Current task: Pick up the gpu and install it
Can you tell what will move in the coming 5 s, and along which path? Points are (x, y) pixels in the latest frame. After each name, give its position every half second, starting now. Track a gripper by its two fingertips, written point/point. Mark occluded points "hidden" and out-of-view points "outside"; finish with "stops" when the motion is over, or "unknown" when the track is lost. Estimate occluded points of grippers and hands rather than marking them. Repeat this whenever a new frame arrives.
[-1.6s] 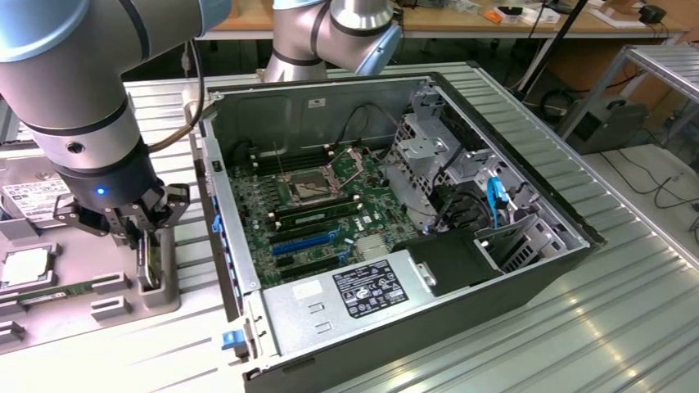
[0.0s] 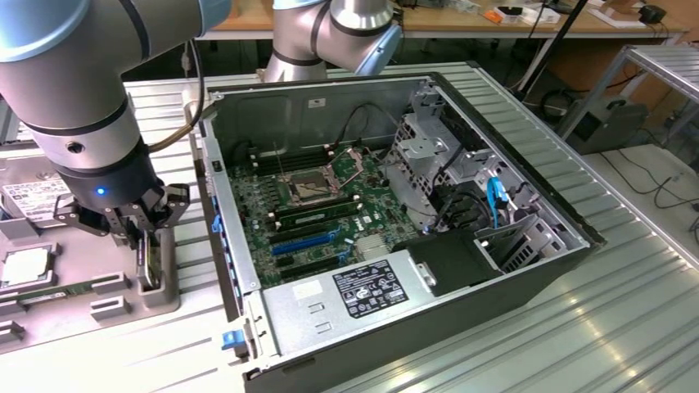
graphics card: (149, 248) (149, 248) (147, 245) (146, 243) (144, 241) (142, 238) (140, 235) (140, 233) stops
gripper: (153, 241)/(138, 243) (153, 241)/(138, 243) (153, 240)/(137, 242) (151, 236)/(136, 238) (150, 233)/(134, 235) (148, 230)/(132, 232) (147, 227)/(131, 229) (146, 224)/(130, 226) stops

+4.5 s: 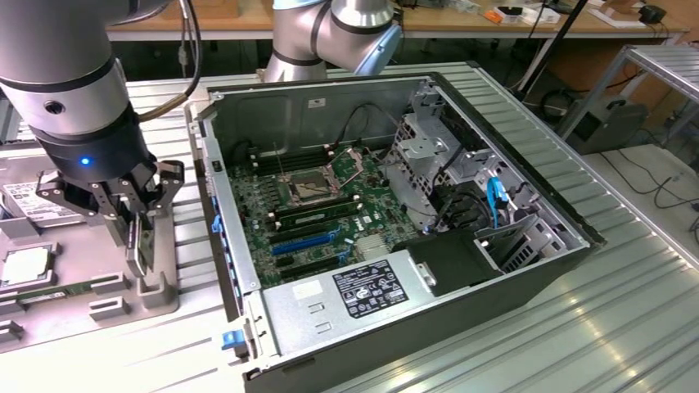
graphics card: (140, 233) (138, 229) (136, 225) (134, 221) (132, 217) (130, 213) (128, 209) (126, 203) (123, 198) (121, 193) (118, 186)
gripper: (146, 224)/(130, 225) (145, 221)/(128, 223) (143, 217)/(126, 218) (140, 211)/(124, 212) (139, 206)/(121, 208) (137, 201)/(119, 203) (135, 197)/(117, 198) (132, 190)/(114, 192) (130, 183)/(111, 185) (127, 176)/(108, 178) (124, 171)/(105, 172)

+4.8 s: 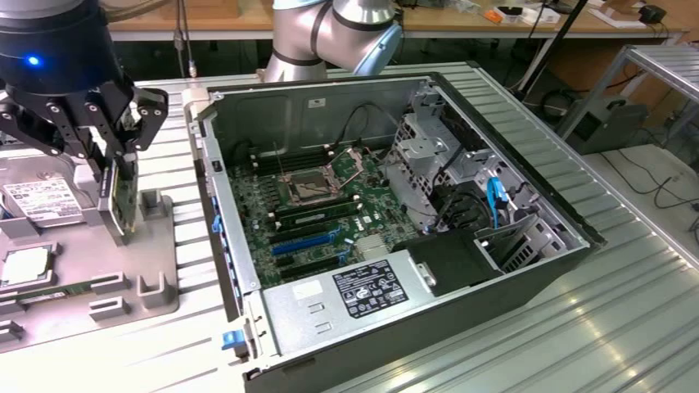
graphics card: (119, 190) (115, 181) (111, 172) (109, 168) (107, 163) (105, 159) (103, 154) (102, 150) (100, 145) stops
gripper: (125, 173)/(106, 174) (122, 164)/(102, 165) (119, 157)/(99, 158) (116, 149)/(95, 150) (114, 144)/(93, 145) (112, 140)/(91, 141) (110, 135)/(89, 137) (108, 131)/(87, 132) (107, 126)/(84, 127) stops

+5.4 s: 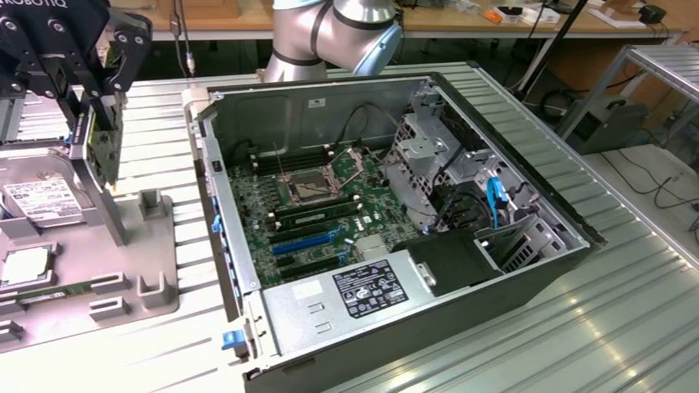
graphics card: (98, 142) (102, 140) (107, 138) (115, 136) (122, 134) (128, 133) (133, 132) (137, 131) (139, 130) (143, 129) (146, 128)
gripper: (105, 122)/(83, 123) (106, 122)/(84, 122) (113, 120)/(91, 121) (122, 119)/(100, 120) (129, 118)/(108, 119) (135, 117)/(114, 118) (139, 117)/(118, 118) (143, 116)/(122, 117) (146, 116)/(125, 117) (150, 116)/(129, 117) (153, 116)/(132, 116)

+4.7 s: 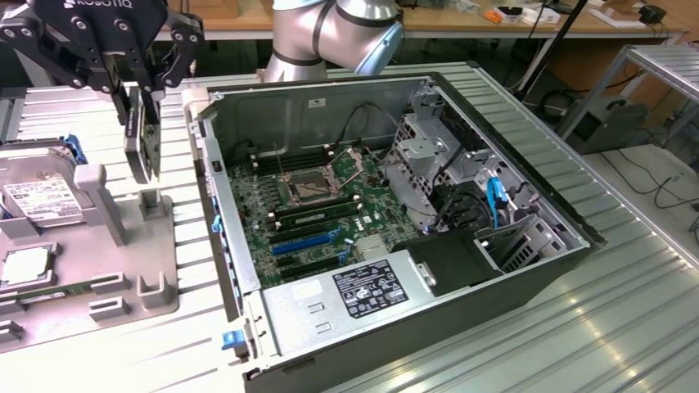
graphics card: (144, 129) (147, 128) (150, 127) (154, 127) (159, 126) (163, 125) (170, 124) (177, 123) (185, 121) (193, 120) (200, 119)
gripper: (151, 116)/(130, 116) (153, 115)/(133, 116) (157, 115)/(137, 116) (162, 115)/(141, 115) (166, 114)/(146, 115) (169, 114)/(149, 114) (173, 113)/(154, 114) (183, 113)/(164, 113) (190, 112)/(170, 113) (198, 111)/(179, 112) (205, 110)/(187, 111)

